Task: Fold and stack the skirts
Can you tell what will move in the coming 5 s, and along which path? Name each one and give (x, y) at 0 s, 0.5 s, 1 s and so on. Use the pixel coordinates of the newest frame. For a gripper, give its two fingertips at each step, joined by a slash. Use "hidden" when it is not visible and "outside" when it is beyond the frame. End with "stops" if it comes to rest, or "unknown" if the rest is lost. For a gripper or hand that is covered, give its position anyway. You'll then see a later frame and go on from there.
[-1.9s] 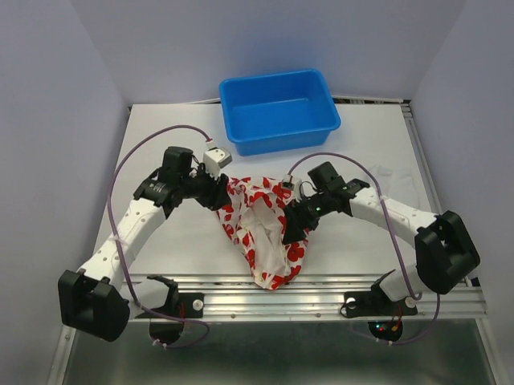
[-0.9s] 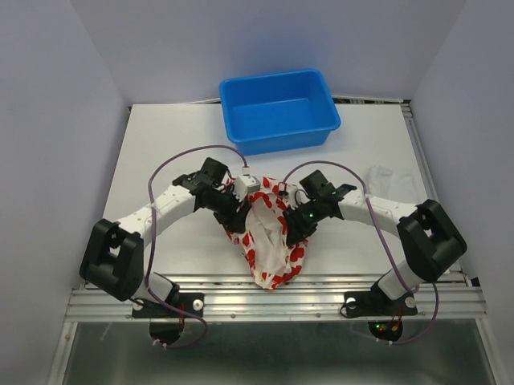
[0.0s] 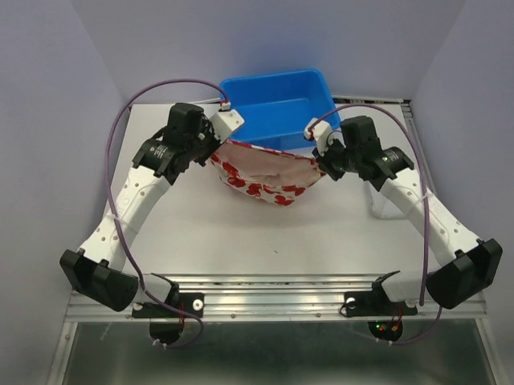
red floral skirt: (267, 171) (256, 166) (261, 199) (264, 209) (263, 222) (263, 225) (260, 216) (263, 215) (266, 217) (261, 227) (273, 235)
robot's left gripper: (207, 145)/(207, 145) (207, 156)/(207, 156) (222, 209)/(222, 210) (213, 165)/(219, 185) (207, 202)/(209, 222) (203, 207)/(206, 224) (213, 201)/(216, 210) (219, 181)/(224, 192) (210, 185)/(217, 196) (212, 208)/(218, 218) (249, 191)/(254, 201)
robot's right gripper: (325, 165)/(325, 165) (342, 153)/(342, 153) (327, 214)/(328, 211) (320, 182)/(329, 163) (346, 237)/(349, 215) (326, 239)/(326, 221) (319, 226)/(321, 214) (318, 249)/(317, 238) (307, 209)/(310, 200) (312, 225)/(313, 219) (289, 285)/(287, 279)

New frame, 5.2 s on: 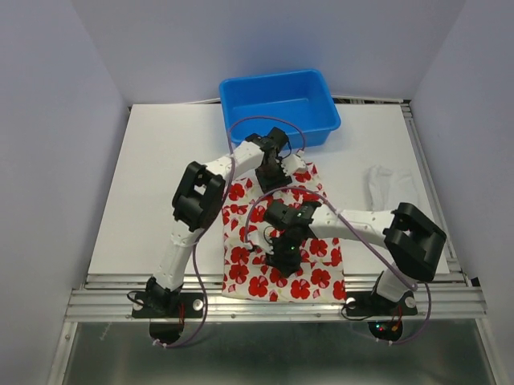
red floral skirt: (282, 236) (282, 236) (282, 236) (282, 236) (282, 236) (282, 235) (278, 224) (268, 201) (265, 219) stops
robot's left gripper: (266, 185)/(270, 197) (247, 172)/(253, 185) (217, 166)/(226, 172) (214, 180)/(225, 182) (219, 180)/(227, 182) (223, 187)/(223, 187) (219, 164)/(219, 164) (215, 153)/(215, 153) (205, 207)/(208, 226) (211, 201)/(212, 213) (217, 208)/(215, 219)
robot's right gripper: (284, 276)/(283, 268) (303, 190)/(307, 183) (313, 168)/(321, 166) (313, 167)/(323, 167) (310, 163)/(318, 164) (310, 166)/(310, 166) (322, 149)/(322, 149) (322, 142)/(322, 142) (332, 219)/(338, 199) (306, 229)/(307, 218) (304, 229)/(305, 222)

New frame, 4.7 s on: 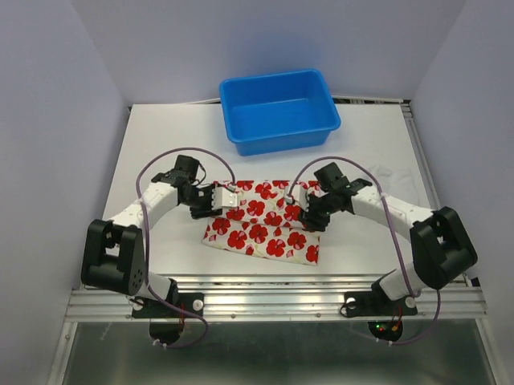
red floral skirt: (265, 219) (265, 219) (265, 219) (265, 230) (267, 235) (275, 212) (290, 200) stops
robot's left gripper: (214, 203)/(213, 216) (217, 211)/(216, 215) (219, 200)/(219, 200) (211, 207)/(211, 207) (219, 247)/(219, 247) (226, 228)/(226, 228) (258, 232)/(258, 232) (265, 211)/(270, 221) (271, 223)/(276, 232) (274, 227)/(274, 227) (280, 226)/(280, 226)
robot's right gripper: (305, 229)/(306, 218) (305, 223)/(305, 223) (307, 217)/(307, 217) (309, 223)/(309, 223) (310, 253)/(310, 253) (311, 208)/(311, 208) (326, 180)/(337, 171) (310, 220)/(311, 220) (295, 225)/(295, 225) stops

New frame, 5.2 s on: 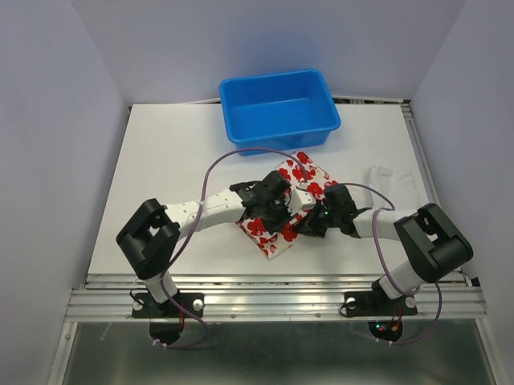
red floral skirt: (292, 204) (292, 205) (292, 206) (292, 206) (292, 206) (292, 206) (292, 206) (285, 207) stops
robot's left gripper: (282, 230)/(282, 230) (290, 243)/(290, 243) (289, 249)/(289, 249) (289, 249)/(289, 249) (289, 249)/(289, 249) (290, 248)/(290, 248) (289, 247)/(289, 247) (283, 242)/(284, 243) (260, 210)/(261, 210) (252, 219)/(252, 219) (250, 218)/(250, 218)
robot's right gripper: (294, 229)/(294, 229) (293, 229)/(293, 229) (299, 230)/(299, 230) (324, 200)/(334, 204) (345, 203)/(351, 205) (347, 196)/(347, 196) (332, 175)/(344, 179) (308, 207)/(312, 209) stops

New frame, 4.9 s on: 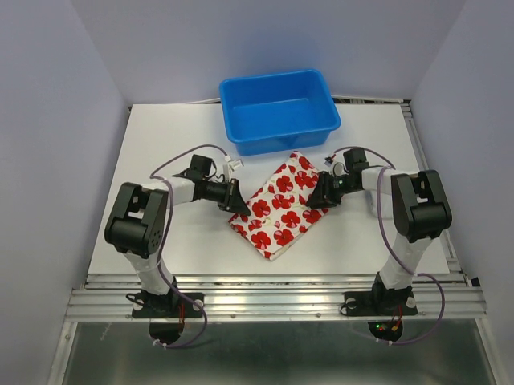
red floral skirt: (282, 206) (286, 207) (292, 205) (295, 203) (293, 204) (290, 207) (286, 215) (283, 226) (281, 234) stops
robot's left gripper: (251, 213)/(251, 213) (252, 225)/(252, 225) (254, 208)/(259, 221) (264, 223)/(261, 246) (272, 232)/(267, 248) (276, 239)/(276, 239) (271, 258)/(271, 258) (274, 262)/(274, 262) (278, 242)/(278, 242) (275, 251)/(275, 251) (280, 236)/(280, 236)
robot's right gripper: (308, 205)/(313, 207) (310, 200)/(315, 201) (309, 187)/(318, 186) (295, 188)/(304, 186) (289, 225)/(296, 224) (289, 226)/(294, 225) (280, 205)/(288, 202) (258, 218)/(263, 219) (247, 231)/(253, 230) (275, 178)/(284, 174) (278, 202)/(281, 201)

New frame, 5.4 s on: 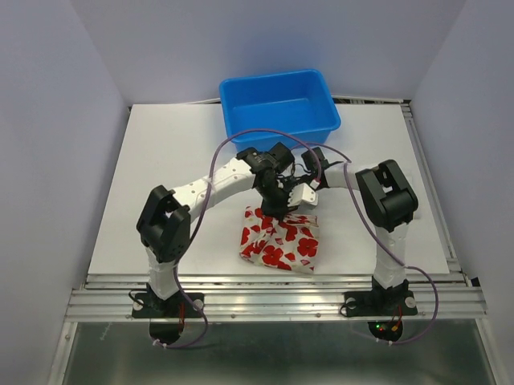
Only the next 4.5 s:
red floral skirt: (280, 240) (278, 240) (277, 241) (277, 241) (276, 239) (274, 235) (273, 232) (270, 224) (267, 215) (264, 212)
robot's left gripper: (282, 222)/(282, 222) (277, 196)/(275, 214) (258, 203)/(263, 225) (261, 217)/(270, 232) (262, 218)/(262, 218) (259, 219)/(259, 219) (257, 215)/(257, 215) (246, 205)/(248, 205) (246, 197)/(251, 200) (238, 212)/(242, 212)
robot's right gripper: (275, 214)/(277, 213) (274, 215)/(277, 214) (274, 211)/(278, 210) (275, 212)/(280, 210) (277, 212)/(281, 209) (278, 211)/(283, 207) (281, 195)/(286, 191) (281, 230)/(287, 229) (280, 223)/(286, 222) (279, 214)/(286, 213)

